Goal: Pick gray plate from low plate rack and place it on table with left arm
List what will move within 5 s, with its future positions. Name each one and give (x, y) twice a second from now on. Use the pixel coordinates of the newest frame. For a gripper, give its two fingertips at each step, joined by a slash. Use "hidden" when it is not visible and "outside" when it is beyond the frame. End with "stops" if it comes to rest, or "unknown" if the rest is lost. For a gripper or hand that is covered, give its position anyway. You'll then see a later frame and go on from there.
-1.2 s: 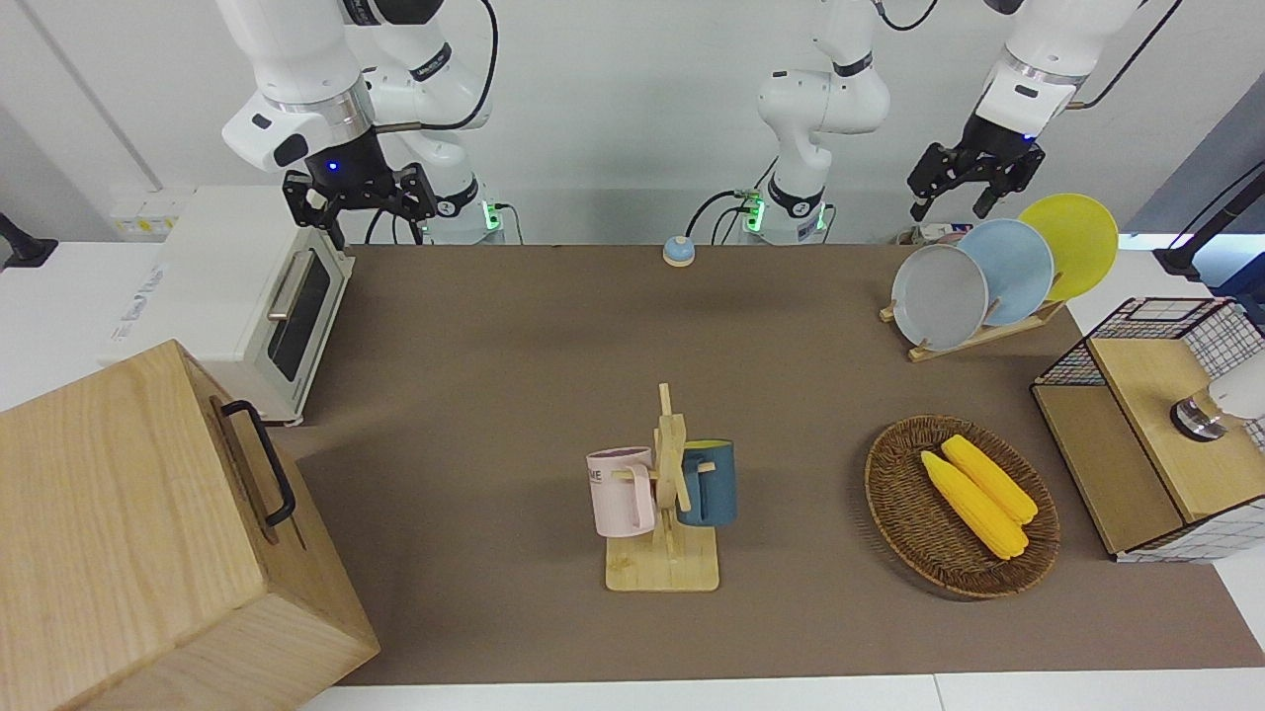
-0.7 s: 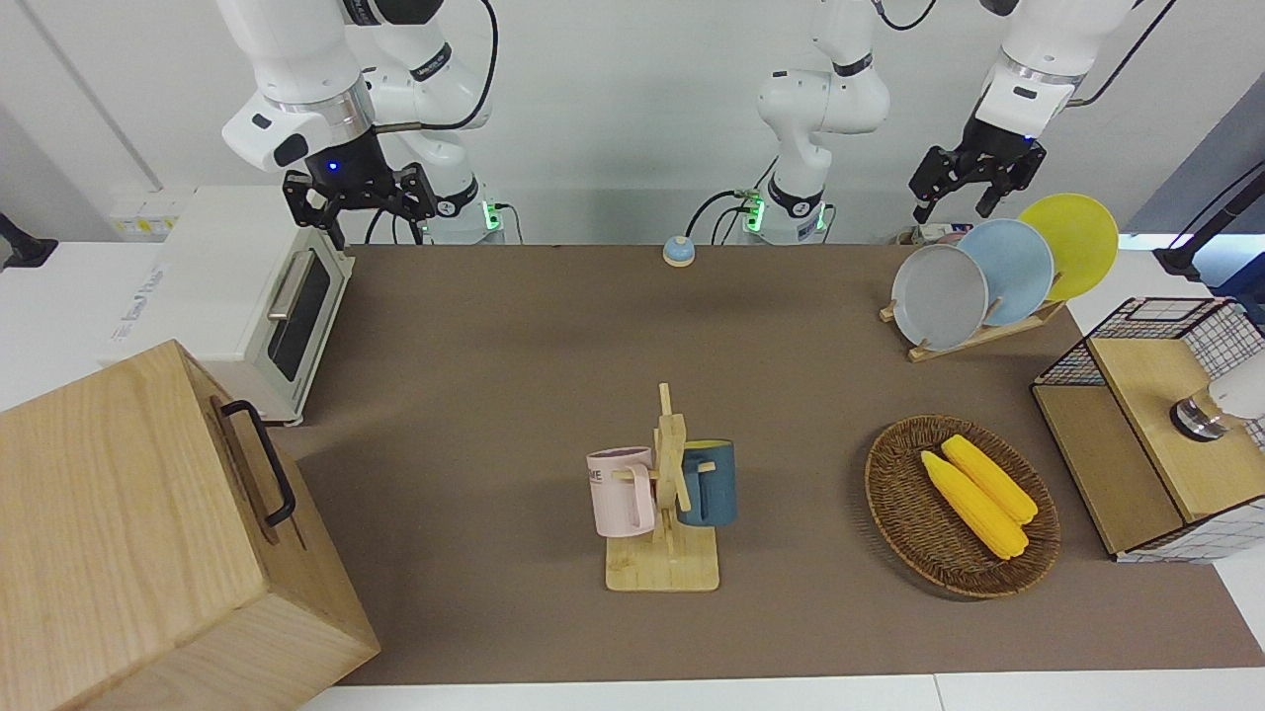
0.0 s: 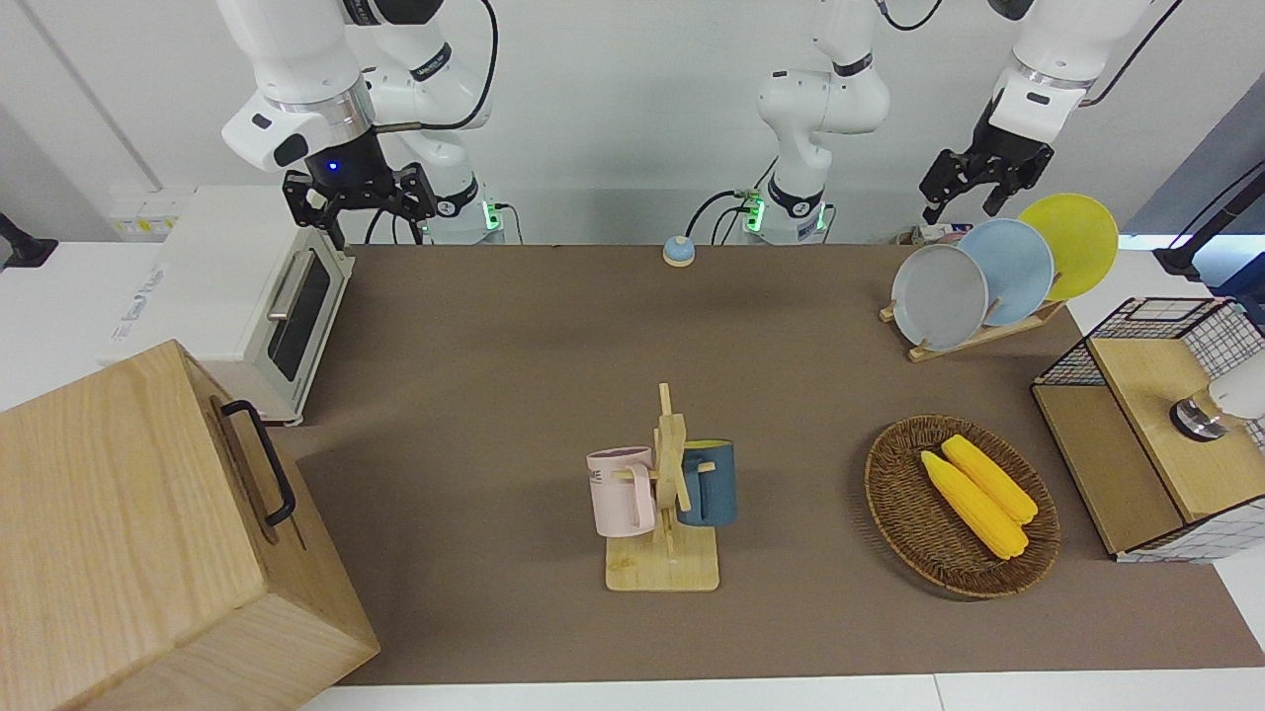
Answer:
gray plate: (939, 296) (939, 296) (939, 296) (939, 296) (939, 296) (939, 296) (940, 297) (948, 297) (932, 286) (916, 275) (860, 292)
robot's left gripper: (931, 220)/(986, 212) (931, 222)/(986, 213) (925, 253)/(981, 241) (950, 266)/(1006, 247) (951, 267)/(1005, 247) (947, 272)/(997, 253) (959, 273)/(971, 269) (974, 270)/(980, 268) (991, 247)/(997, 244) (946, 246)/(952, 244) (881, 262)/(887, 261)

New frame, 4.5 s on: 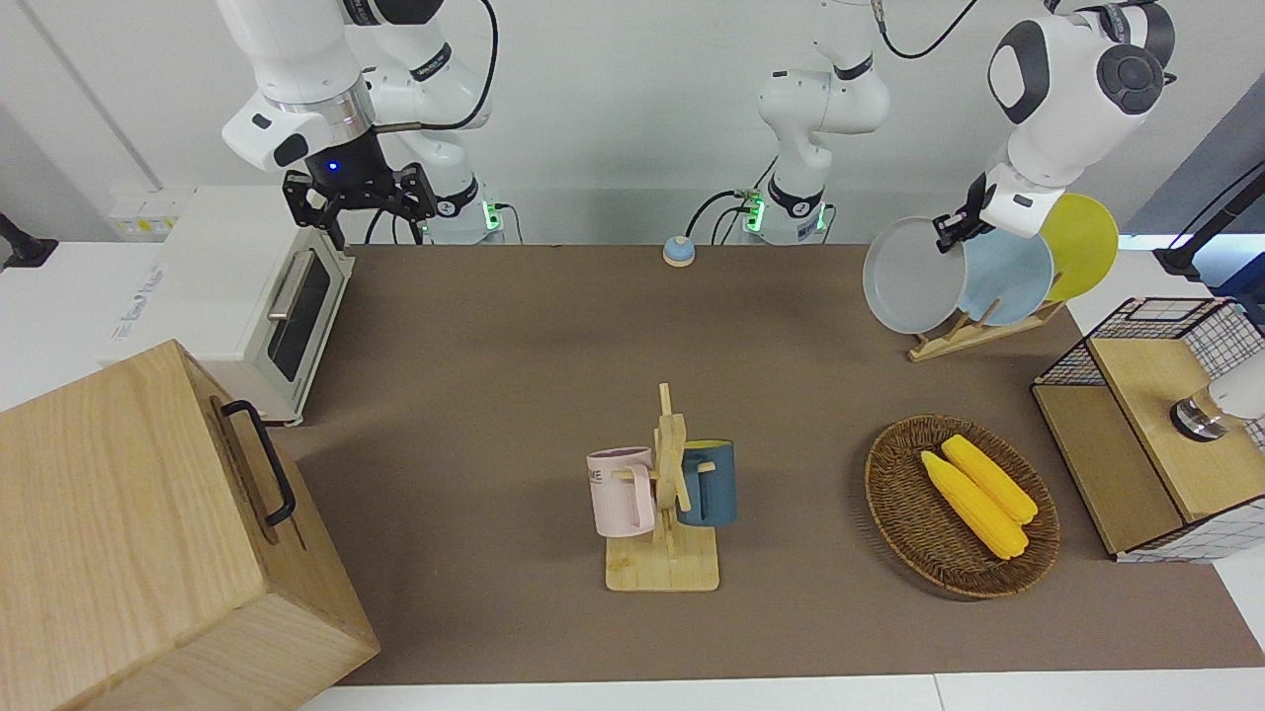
gray plate: (915, 275) (856, 293) (816, 315) (794, 322) (789, 321) (796, 328) (800, 338) stops
robot's left gripper: (942, 247)/(947, 245) (877, 264)/(882, 263) (846, 296)/(852, 295) (820, 302)/(826, 301) (805, 300)/(822, 297) (798, 302)/(845, 293) (806, 304)/(853, 294) (840, 308)/(888, 296) (878, 294)/(928, 280) (903, 262)/(956, 250) (911, 239)/(971, 230)

